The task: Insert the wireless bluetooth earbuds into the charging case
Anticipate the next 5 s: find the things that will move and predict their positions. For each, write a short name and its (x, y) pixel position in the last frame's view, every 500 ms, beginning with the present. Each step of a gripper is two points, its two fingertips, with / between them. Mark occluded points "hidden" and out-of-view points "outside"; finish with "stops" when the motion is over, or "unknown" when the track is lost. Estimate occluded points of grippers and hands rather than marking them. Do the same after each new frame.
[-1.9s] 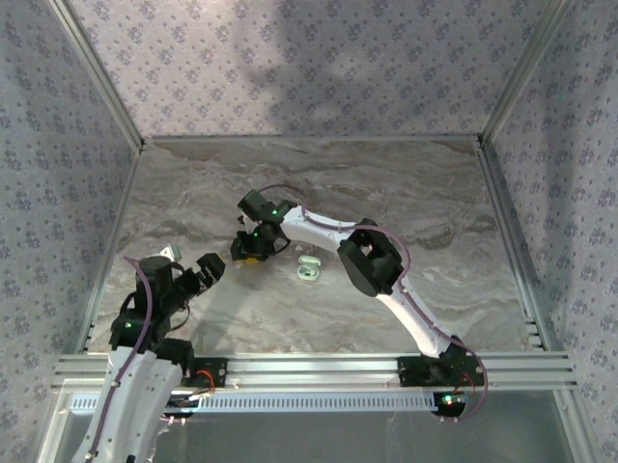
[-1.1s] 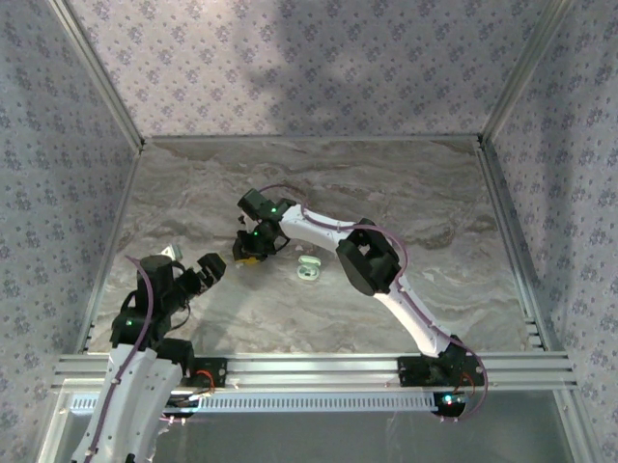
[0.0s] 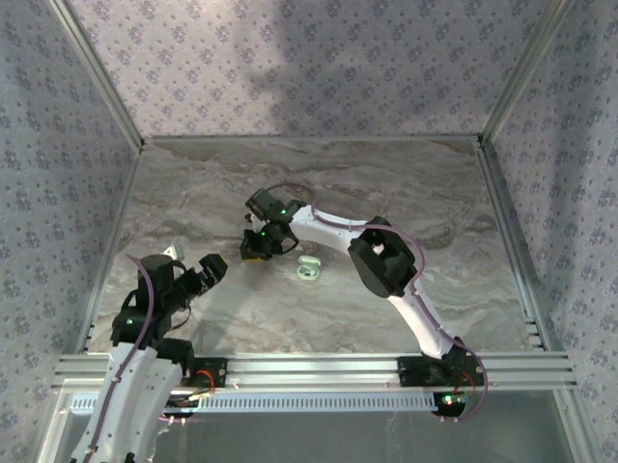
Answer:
mint green earbud: (244, 263) (268, 261) (303, 256) (330, 255) (339, 256) (341, 257) (341, 257) (341, 257) (340, 259) (335, 264) (325, 271)
robot's left gripper: (198, 281)/(222, 262) (211, 279)/(232, 262) (238, 264)/(245, 259) (279, 252)/(280, 252) (291, 257)/(291, 257) (295, 264)/(295, 264) (297, 272)/(298, 272) (304, 276)/(304, 276) (293, 271)/(297, 269) (257, 260)/(284, 256) (241, 255)/(270, 252)
robot's right gripper: (245, 259)/(249, 260) (271, 256)/(275, 256) (303, 250)/(307, 250) (332, 250)/(336, 251) (342, 252)/(346, 253) (342, 251)/(347, 253) (342, 252)/(346, 253) (341, 252)/(346, 253) (342, 252)/(346, 253) (337, 261)/(342, 262) (325, 267)/(329, 268)

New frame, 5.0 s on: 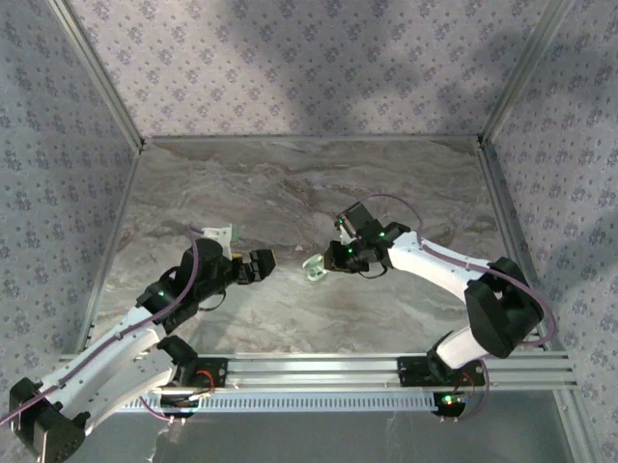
mint green earbud: (325, 271) (318, 272) (312, 274) (312, 277) hidden hidden hidden hidden (313, 276) stops
robot's left gripper: (243, 257)/(272, 254) (233, 259)/(262, 253) (228, 258)/(257, 251) (228, 259)/(256, 252) (228, 259)/(256, 252) (228, 259)/(256, 252) (228, 259)/(256, 252) (228, 259)/(256, 251) (236, 259)/(263, 251) (258, 251)/(286, 245) (277, 251)/(307, 248)
robot's right gripper: (327, 266)/(331, 266) (315, 268)/(320, 268) (312, 266)/(317, 265) (313, 268)/(318, 267) (313, 270)/(318, 269) (311, 271)/(317, 270) (310, 272)/(317, 270) (308, 273)/(316, 271) (323, 253)/(339, 252) (355, 243)/(379, 249) (358, 246)/(380, 254)

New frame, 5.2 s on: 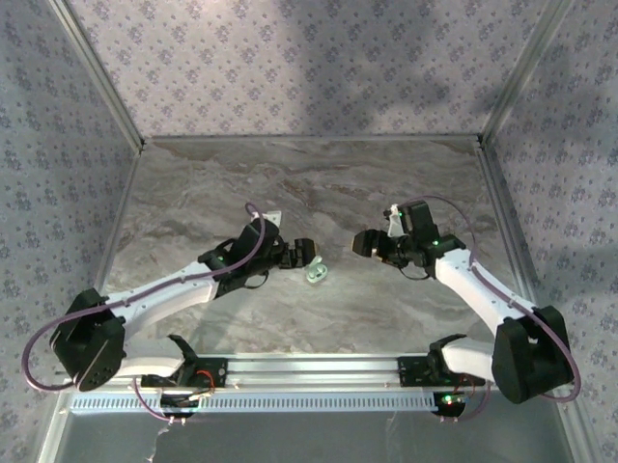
robot's left gripper: (280, 248)/(311, 247) (289, 244)/(318, 242) (285, 242)/(314, 240) (285, 245)/(311, 242) (288, 248)/(304, 245) (293, 254)/(298, 253) (303, 253)/(305, 253) (303, 256)/(305, 255) (305, 258)/(307, 257) (307, 260)/(309, 259) (303, 257)/(306, 256)
robot's right gripper: (354, 246)/(375, 254) (350, 250)/(370, 258) (350, 256)/(363, 261) (345, 261)/(347, 262) (330, 267)/(331, 267) (328, 269)/(328, 270) (332, 274)/(332, 274) (326, 272)/(326, 272) (325, 272)/(326, 272) (326, 273)/(326, 273) (327, 274)/(330, 275)

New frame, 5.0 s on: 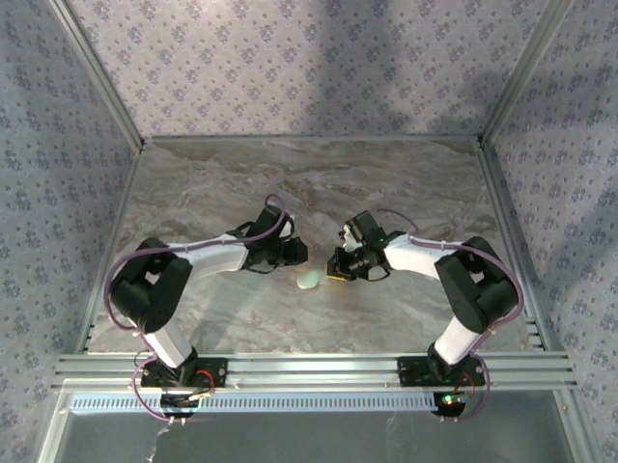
mint green charging case: (308, 280) (308, 280) (308, 280) (308, 280) (308, 280) (308, 280) (311, 280) (328, 258) (335, 248) stops
robot's left gripper: (303, 257)/(307, 256) (281, 254)/(293, 252) (247, 256)/(275, 253) (234, 262)/(262, 259) (232, 266)/(260, 263) (231, 267)/(259, 264) (231, 267)/(259, 263) (230, 267)/(259, 263) (240, 265)/(268, 262) (247, 258)/(275, 255) (248, 254)/(276, 251)
robot's right gripper: (327, 274)/(330, 275) (321, 270)/(335, 273) (307, 273)/(336, 275) (292, 273)/(325, 271) (295, 276)/(327, 273) (298, 282)/(324, 280) (303, 281)/(322, 279) (326, 255)/(344, 255) (326, 250)/(345, 250) (321, 249)/(349, 249) (320, 246)/(353, 247)

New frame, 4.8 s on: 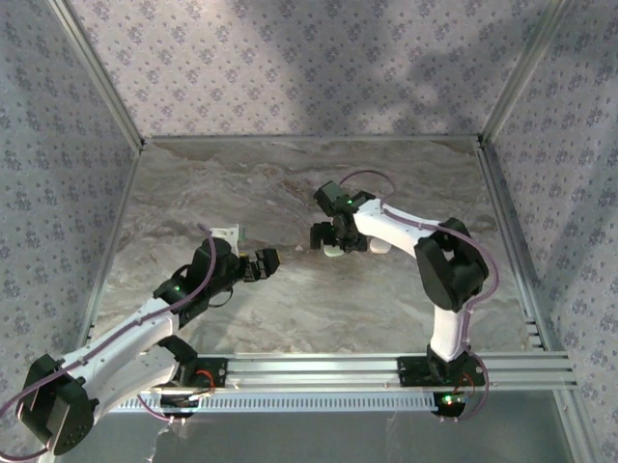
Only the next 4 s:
robot's left gripper: (248, 256)/(276, 253) (244, 252)/(272, 249) (228, 256)/(257, 252) (216, 260)/(249, 257) (188, 244)/(221, 235) (163, 238)/(197, 228) (166, 237)/(198, 228) (173, 234)/(206, 230) (172, 218)/(205, 214)
robot's right gripper: (319, 245)/(351, 247) (321, 251)/(354, 250) (337, 258)/(371, 254) (353, 257)/(387, 252) (388, 220)/(422, 223) (442, 212)/(473, 226) (453, 219)/(484, 235) (416, 219)/(450, 224) (415, 219)/(448, 221)

